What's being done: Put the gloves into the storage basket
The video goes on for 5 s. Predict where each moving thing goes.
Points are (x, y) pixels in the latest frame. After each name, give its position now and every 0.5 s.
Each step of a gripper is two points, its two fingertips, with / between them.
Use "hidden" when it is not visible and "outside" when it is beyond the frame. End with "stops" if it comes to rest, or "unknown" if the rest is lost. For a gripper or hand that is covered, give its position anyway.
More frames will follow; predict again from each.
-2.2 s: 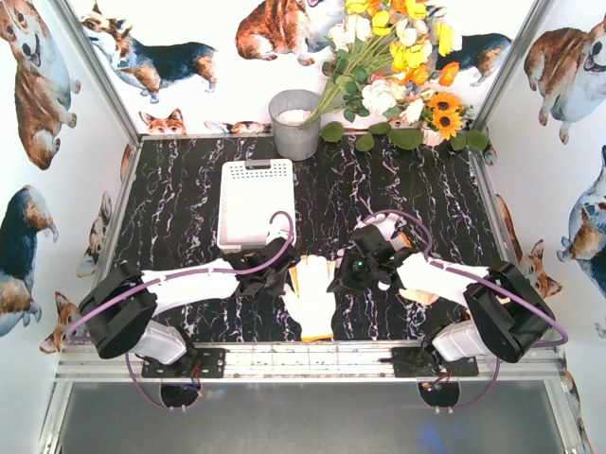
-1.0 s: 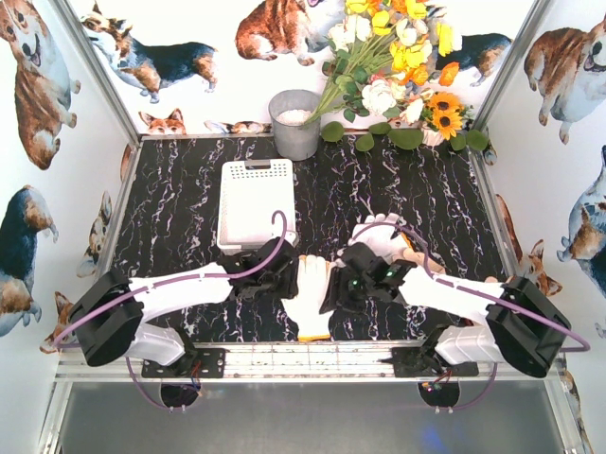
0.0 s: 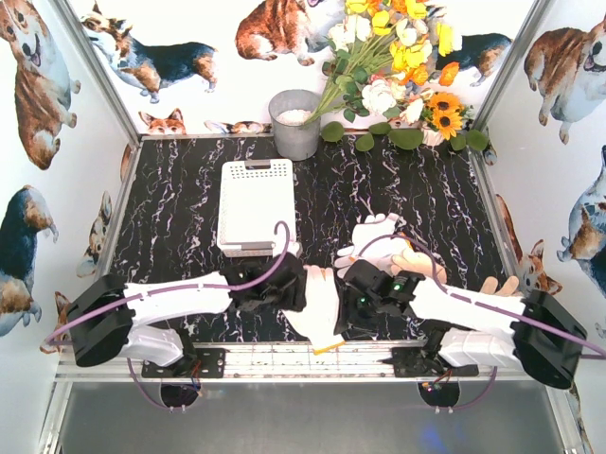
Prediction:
white work glove with yellow cuff: (315, 307) (315, 308) (315, 308) (315, 308) (315, 308) (313, 307) (308, 306) (304, 308) stops
robot's left gripper: (291, 302)/(304, 305) (287, 273)/(296, 272) (291, 276)/(299, 275) (292, 278)/(297, 278) (294, 278)/(294, 278) (292, 273)/(292, 273) (281, 281)/(281, 281) (277, 283)/(277, 283) (276, 282)/(277, 282) (281, 267)/(291, 266) (284, 276)/(291, 276)
robot's right gripper: (335, 333)/(348, 335) (343, 295)/(356, 300) (330, 283)/(339, 286) (328, 280)/(334, 282) (327, 277)/(328, 277) (324, 274)/(324, 274) (322, 277)/(322, 277) (316, 280)/(316, 280) (310, 280)/(310, 280) (307, 276)/(313, 276) (312, 274)/(321, 276)

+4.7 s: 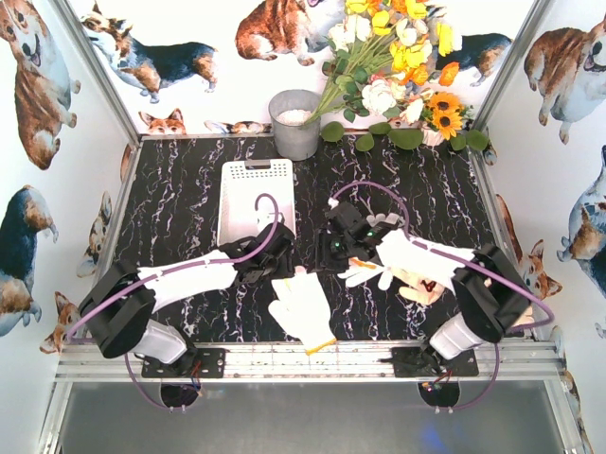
robot's left gripper: (284, 270)/(293, 270) (288, 278)/(293, 277) (292, 278)/(293, 277) (294, 277)/(294, 277) (289, 275)/(289, 275) (282, 278)/(282, 278) (277, 281)/(277, 281) (271, 276)/(282, 275) (288, 269)/(295, 268) stops
robot's right gripper: (308, 271)/(316, 272) (313, 274)/(322, 276) (313, 274)/(322, 276) (313, 274)/(322, 276) (309, 284)/(318, 285) (302, 291)/(310, 292) (300, 290)/(308, 291) (307, 284)/(318, 286) (323, 293)/(334, 296) stops

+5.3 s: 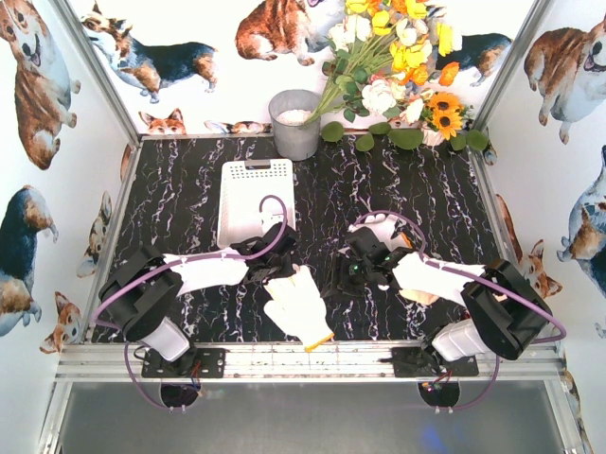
white work glove with yellow cuff: (298, 308) (298, 307) (297, 306) (297, 306) (295, 307) (298, 305) (302, 301) (304, 296) stops
robot's left gripper: (292, 269)/(292, 269) (291, 266)/(291, 266) (285, 273)/(285, 273) (286, 273)/(286, 273) (283, 275)/(289, 274) (284, 275)/(298, 275) (297, 295)/(311, 301) (301, 305)/(323, 326) (304, 312)/(325, 338) (311, 312)/(316, 318) (307, 318)/(307, 318)
robot's right gripper: (321, 295)/(332, 298) (322, 297)/(332, 300) (319, 300)/(330, 303) (316, 309)/(327, 312) (318, 323)/(321, 324) (321, 320)/(321, 320) (321, 314)/(321, 314) (320, 311)/(320, 311) (316, 311)/(316, 311) (315, 310)/(315, 310) (312, 295)/(322, 315)

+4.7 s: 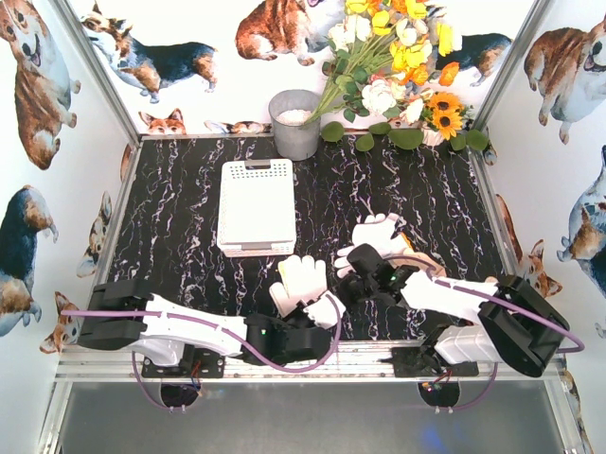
white work glove with yellow cuff: (303, 293) (302, 295) (304, 302) (303, 299) (309, 299) (312, 300) (314, 299) (311, 288) (300, 259) (283, 228) (259, 202)
robot's left gripper: (311, 315)/(311, 315) (308, 319)/(308, 319) (315, 321)/(315, 321) (307, 298)/(326, 309) (272, 295)/(292, 292) (277, 300)/(289, 295) (287, 297)/(291, 295) (294, 288)/(294, 288) (292, 245)/(292, 245) (262, 202)/(262, 202) (244, 171)/(244, 171)
robot's right gripper: (314, 306)/(316, 310) (313, 294)/(323, 316) (301, 296)/(311, 314) (304, 302)/(304, 304) (315, 306)/(316, 307) (318, 307)/(319, 308) (319, 307)/(320, 308) (318, 299)/(319, 301) (313, 270)/(314, 271) (289, 225)/(290, 227) (260, 190)/(261, 191)

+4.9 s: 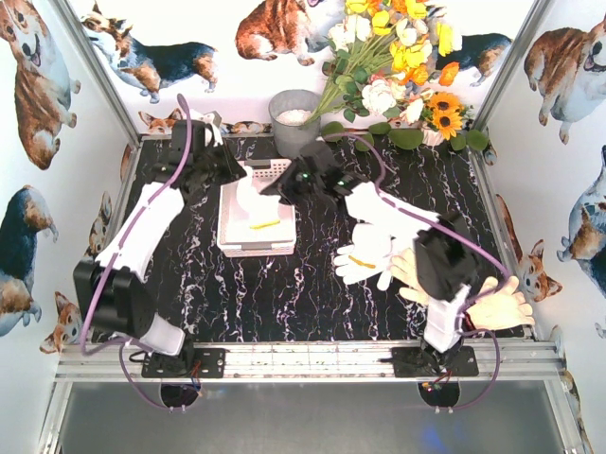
white work glove with yellow cuff: (259, 201) (257, 210) (254, 219) (253, 223) (254, 220) (257, 221) (260, 222) (263, 222) stops
robot's left gripper: (246, 173)/(246, 173) (239, 176)/(239, 176) (240, 197)/(240, 197) (240, 208)/(240, 208) (237, 202)/(237, 202) (232, 197)/(242, 196) (229, 183)/(244, 182) (254, 203)/(262, 202) (265, 231)/(268, 230) (257, 233)/(259, 233) (253, 227)/(259, 227)
robot's right gripper: (263, 194)/(264, 195) (251, 198)/(252, 199) (256, 221)/(257, 222) (262, 230)/(263, 231) (262, 222)/(264, 222) (264, 225)/(271, 227) (268, 223)/(281, 225) (279, 218)/(293, 221) (314, 220)/(328, 224) (346, 241)/(361, 245) (367, 251)/(383, 257)

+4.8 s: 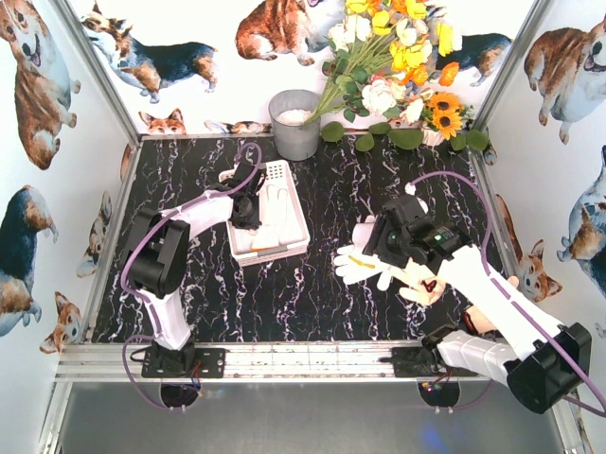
white glove with blue dotted palm: (371, 241) (371, 241) (371, 241) (372, 242) (371, 239) (363, 240) (349, 250) (334, 256) (322, 262) (300, 267) (306, 287)
robot's left gripper: (253, 227)/(254, 227) (246, 198)/(266, 197) (198, 225)/(228, 224) (187, 230)/(219, 231) (181, 231)/(213, 230) (205, 228)/(233, 230) (264, 230)/(285, 238) (308, 245)/(330, 258) (323, 249)/(323, 249) (304, 252)/(304, 252) (319, 279)/(319, 279)
robot's right gripper: (364, 251)/(379, 257) (374, 257)/(391, 260) (353, 257)/(369, 256) (350, 258)/(360, 257) (360, 253)/(360, 253) (362, 235)/(363, 235) (341, 241)/(342, 241) (329, 239)/(330, 239) (326, 241)/(327, 243) (357, 239)/(370, 253) (364, 247)/(379, 260)

